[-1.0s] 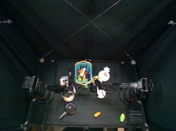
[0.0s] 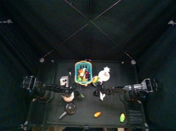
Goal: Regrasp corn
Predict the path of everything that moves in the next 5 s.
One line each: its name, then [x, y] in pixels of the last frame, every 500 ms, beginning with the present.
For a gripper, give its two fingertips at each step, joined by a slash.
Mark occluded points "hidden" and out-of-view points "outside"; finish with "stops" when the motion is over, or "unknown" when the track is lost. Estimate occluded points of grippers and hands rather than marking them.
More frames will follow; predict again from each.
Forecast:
robot's right gripper: [92, 95]/[92, 93] [92, 95]/[92, 93] [96, 101]/[97, 99] [103, 116]/[104, 114] [115, 124]/[117, 122] [117, 122]/[122, 121] [117, 117]/[124, 116] [117, 117]/[123, 116] [116, 118]/[123, 117] [117, 118]/[123, 117] [115, 116]/[120, 116]

